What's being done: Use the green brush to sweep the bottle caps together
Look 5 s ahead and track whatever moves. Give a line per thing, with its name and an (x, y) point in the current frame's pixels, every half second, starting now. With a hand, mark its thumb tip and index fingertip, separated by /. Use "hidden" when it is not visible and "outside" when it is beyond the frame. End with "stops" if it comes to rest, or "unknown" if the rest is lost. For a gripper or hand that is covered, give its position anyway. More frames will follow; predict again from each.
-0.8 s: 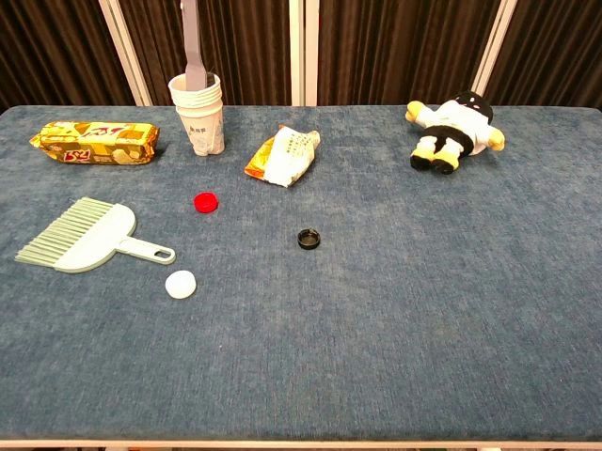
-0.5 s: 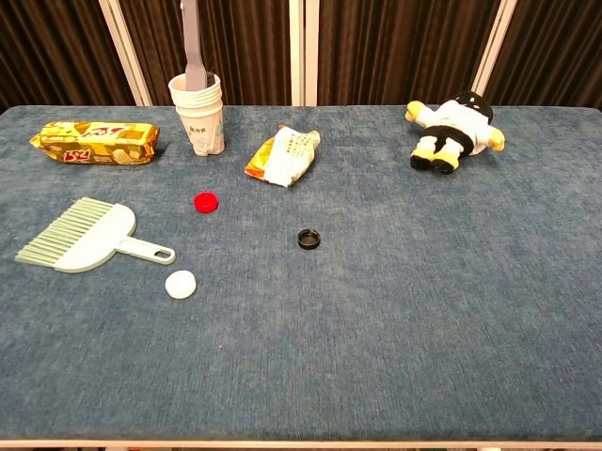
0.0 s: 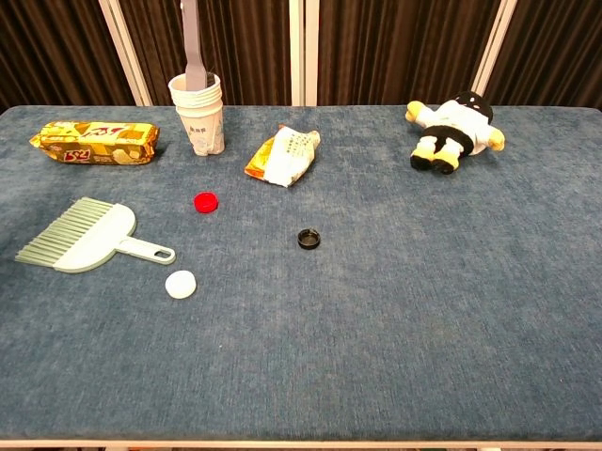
green hand brush: (88, 237) (88, 237) (88, 237) (88, 237) (88, 237) (90, 230) (115, 179) (167, 169) (208, 193) (253, 221) (312, 211)
red bottle cap: (205, 202) (205, 202) (205, 202) (205, 202) (205, 202) (205, 202) (205, 202) (205, 202) hidden hidden (292, 240)
five-fingered robot hand: outside (107, 228)/(150, 174) (119, 246)/(154, 205) (129, 260)/(156, 231) (130, 260)/(149, 238) (127, 238)/(145, 215) (155, 168)/(163, 145) (208, 158)/(213, 136) (250, 185)/(255, 164) (300, 212)/(309, 192) (361, 195)/(367, 170)

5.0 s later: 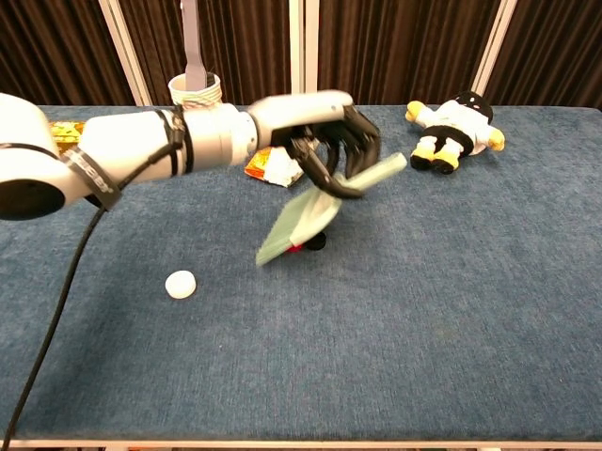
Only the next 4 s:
green hand brush: (312, 211) (216, 177) (154, 227) (182, 256) (253, 238) (314, 219) (219, 190) (166, 201) (165, 217)
white bottle cap: (181, 284) (181, 284) (181, 284) (181, 284) hidden hidden (300, 252) stops
five-fingered robot hand: (361, 195)/(367, 170) (251, 143)/(245, 120) (195, 187)/(186, 167) (225, 218)/(214, 197) (298, 202)/(289, 181) (363, 186)/(353, 163) (268, 175)/(267, 150) (213, 205)/(239, 154) outside

